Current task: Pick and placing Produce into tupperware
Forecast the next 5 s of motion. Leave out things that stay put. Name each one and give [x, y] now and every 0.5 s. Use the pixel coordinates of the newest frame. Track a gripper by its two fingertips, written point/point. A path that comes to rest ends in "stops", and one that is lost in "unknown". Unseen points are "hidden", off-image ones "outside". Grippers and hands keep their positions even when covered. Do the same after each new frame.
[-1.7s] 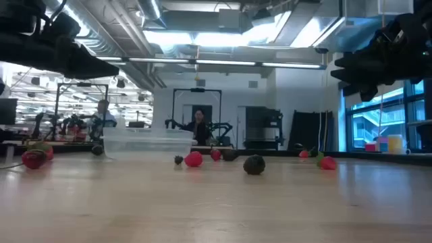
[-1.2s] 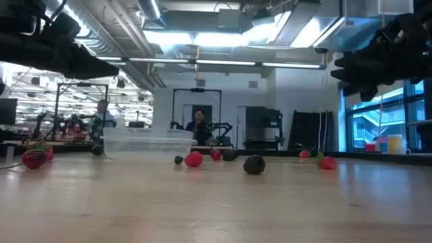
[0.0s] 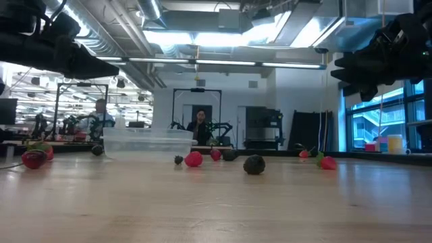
robot's left gripper: [119, 74]/[119, 72] [119, 74]/[119, 72] [119, 74]/[119, 72] [119, 74]/[119, 72] [119, 74]/[119, 72] [119, 73]/[119, 71] [119, 75]/[119, 74] [120, 72]/[122, 65] [105, 90]/[114, 88] [103, 101]/[108, 96] [70, 111]/[70, 106]

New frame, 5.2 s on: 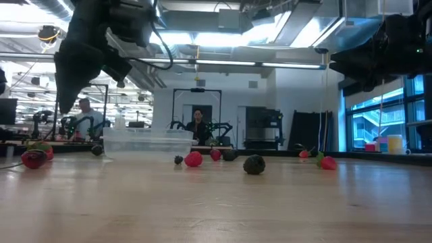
strawberry with green leaves: [43, 152] [43, 152] [43, 152] [43, 152] [53, 143] [69, 128] [97, 121] [144, 127] [142, 144] stops
robot's left gripper: [63, 112]/[65, 111] [41, 144]/[45, 147] [31, 159]/[36, 163] [34, 160]/[37, 163] [35, 161]/[37, 162] [54, 148]/[55, 149] [108, 114]/[110, 113] [142, 131]/[143, 130] [142, 142]/[142, 142] stops

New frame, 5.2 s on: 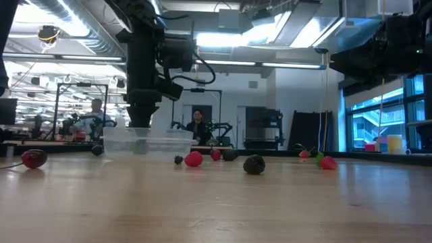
dark red cherry with stem: [34, 159] [34, 159] [34, 159] [34, 159] [34, 159] [34, 159] [34, 159] [34, 159] [35, 158] [83, 137] [135, 114]
robot's left gripper: [140, 138]/[142, 141] [120, 114]/[123, 114] [98, 105]/[101, 104] [66, 123]/[68, 121] [45, 147]/[48, 146] [37, 160]/[41, 161] [35, 161]/[38, 162] [35, 163]/[37, 165] [34, 166]/[35, 168] [83, 144]/[83, 144] [137, 118]/[137, 118]

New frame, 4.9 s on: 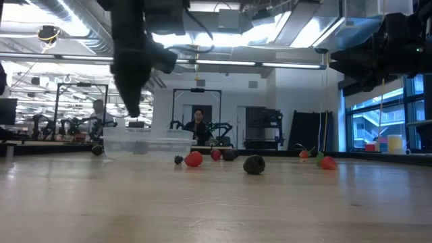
dark red cherry with stem: [134, 109] [140, 132] [145, 144] [144, 147] stops
robot's left gripper: [133, 117]/[134, 117] [140, 134]/[141, 135] [147, 140]/[149, 140] [146, 139]/[149, 140] [124, 109]/[129, 108] [71, 99]/[66, 98] outside outside outside outside outside
robot's right gripper: [330, 57]/[329, 65] [330, 63]/[329, 70] [330, 64]/[329, 71] [330, 64]/[329, 71] [330, 64]/[329, 71] [330, 67]/[329, 75] stops

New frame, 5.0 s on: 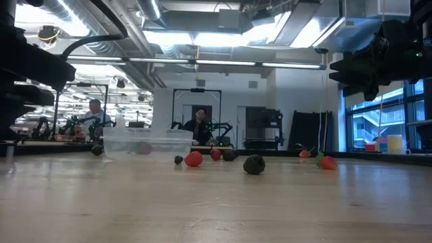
red raspberry: hidden hidden hidden [43, 148] [131, 100] [156, 112] [150, 137] [151, 142] [149, 148] [155, 149] [155, 149]
robot's left gripper: outside outside outside [51, 154]/[39, 157] [132, 105]/[132, 106] [156, 117]/[157, 117] [152, 141]/[153, 142] [151, 147]/[152, 148] [151, 147]/[152, 148] [159, 110]/[160, 110] [129, 96]/[129, 96]

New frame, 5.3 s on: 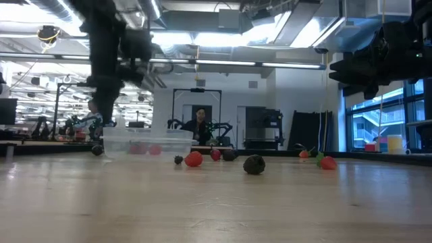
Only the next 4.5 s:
dark round berry: [97, 150] [97, 150] [97, 150] [97, 150] [97, 150] [97, 150] [100, 146] [121, 127] [148, 108] [146, 128]
robot's left gripper: [108, 122]/[107, 123] [99, 142]/[100, 143] [99, 150]/[100, 152] [94, 153]/[96, 155] [96, 153]/[98, 155] [96, 153]/[97, 155] [96, 153]/[97, 154] [121, 128]/[122, 128] [149, 112]/[149, 110] [148, 135]/[147, 135]

